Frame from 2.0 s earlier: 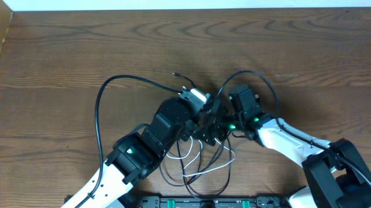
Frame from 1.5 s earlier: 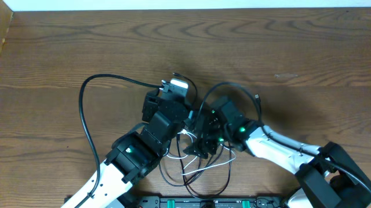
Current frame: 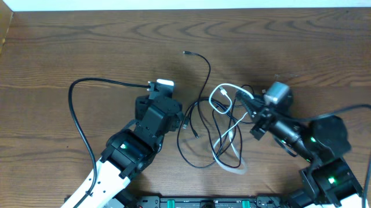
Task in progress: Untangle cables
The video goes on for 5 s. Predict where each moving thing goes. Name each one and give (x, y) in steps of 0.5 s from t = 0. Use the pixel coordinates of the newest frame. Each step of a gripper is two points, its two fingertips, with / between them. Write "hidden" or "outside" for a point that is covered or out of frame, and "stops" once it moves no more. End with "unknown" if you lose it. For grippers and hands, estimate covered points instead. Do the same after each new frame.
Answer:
white USB cable: (230, 123) (240, 121) (251, 119) (251, 117) (248, 115) (245, 114) (242, 113) (230, 101) (217, 82) (216, 76) (216, 73)
black cable: (206, 117) (207, 118) (207, 119) (208, 119) (208, 119) (208, 119) (208, 119) (202, 109) (189, 92) (178, 87) (173, 87)
black cable: (224, 122) (225, 122) (227, 122) (227, 122) (227, 122) (227, 122) (227, 122) (218, 115) (200, 104) (189, 102) (185, 102)
robot's left gripper: (151, 96)/(174, 101) (176, 107)/(197, 116) (183, 112)/(204, 121) (207, 127)/(220, 146) (221, 120)/(231, 139) (225, 112)/(236, 131) (210, 99)/(222, 113) (175, 71)/(193, 79) (138, 56)/(150, 56) (138, 55)/(139, 55) (140, 50)/(142, 49)
robot's right gripper: (237, 93)/(237, 93) (261, 71)/(261, 71) (292, 55)/(292, 55) (287, 51)/(287, 51) (277, 55)/(277, 55) (272, 59)/(272, 59) (270, 61)/(270, 61) (268, 63)/(268, 63) (269, 63)/(269, 63) (262, 69)/(262, 69) (259, 70)/(259, 70)

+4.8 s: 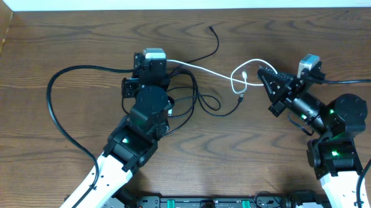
white USB cable: (214, 76) (219, 70) (260, 73) (296, 81) (309, 89) (301, 101) (293, 110) (293, 109) (278, 102) (265, 98) (260, 97)
robot's left gripper: (137, 53)/(139, 53) (151, 56)/(167, 57) (200, 73)/(218, 84) (213, 90)/(236, 116) (215, 92)/(238, 119) (207, 104)/(227, 130) (200, 113)/(219, 139) stops
robot's right gripper: (259, 71)/(259, 71) (262, 67)/(262, 67) (296, 57)/(296, 57) (355, 65)/(355, 65) outside (354, 103)/(354, 103) (344, 112)/(344, 112) (344, 111)/(344, 111) (322, 102)/(322, 102) (276, 98)/(276, 98) (246, 107)/(259, 105)

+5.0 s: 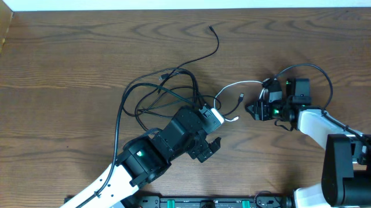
white USB cable: (260, 97) (260, 97) (260, 97) (260, 97) (260, 97) (260, 97) (260, 97) (260, 97) (260, 97) (257, 88) (258, 84)
robot's right gripper: (246, 107)/(259, 105) (244, 105)/(260, 103) (252, 96)/(273, 95) (254, 88)/(278, 85) (224, 81)/(245, 81) (210, 88)/(227, 95) (203, 90)/(218, 99) (201, 97)/(210, 102) (207, 99)/(208, 100) (210, 84)/(210, 84) (236, 63)/(236, 63)

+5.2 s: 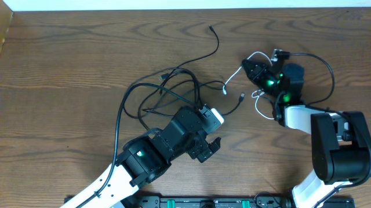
white USB cable: (261, 86) (265, 86) (272, 90) (280, 93) (286, 94) (290, 92) (293, 90) (289, 87) stops
robot's right gripper: (244, 61)/(244, 61) (255, 60)/(255, 60) (260, 77)/(260, 77) (278, 82)/(278, 82) (297, 83)/(297, 83) (307, 82)/(307, 82) (307, 76)/(318, 88) (289, 90)/(307, 102) (275, 101)/(301, 105) (270, 100)/(297, 98) (266, 101)/(291, 94)

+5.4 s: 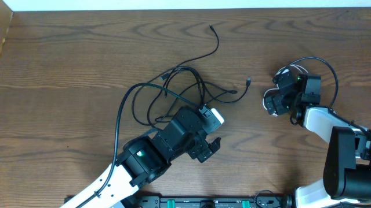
white USB cable: (287, 86) (285, 85) (283, 84) (288, 84) (288, 84) (288, 84) (308, 86) (331, 88) (348, 97) (365, 106) (365, 110)
robot's right gripper: (265, 99)/(289, 90) (263, 95)/(286, 84) (264, 94)/(281, 85) (269, 93)/(293, 84) (272, 94)/(290, 88) (274, 93)/(281, 90) (289, 90)/(289, 90) (340, 101)/(340, 101) outside outside outside

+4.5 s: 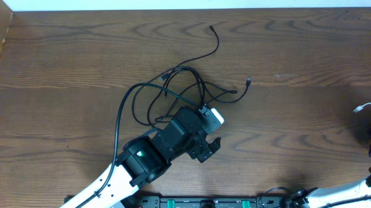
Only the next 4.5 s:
robot's left gripper: (199, 113)/(219, 139) (199, 113)/(219, 139) (199, 113)/(219, 139) (199, 113)/(219, 139) (199, 113)/(219, 139) (199, 113)/(219, 139) (183, 103)/(207, 125) (133, 91)/(164, 100) (111, 96)/(141, 97) (112, 96)/(142, 98)
robot's right gripper: outside outside outside (300, 62)/(323, 67) (229, 84)/(250, 79) (219, 96)/(243, 92) (220, 102)/(244, 99) (220, 104)/(243, 99) (209, 115)/(227, 98) (211, 126)/(222, 105)

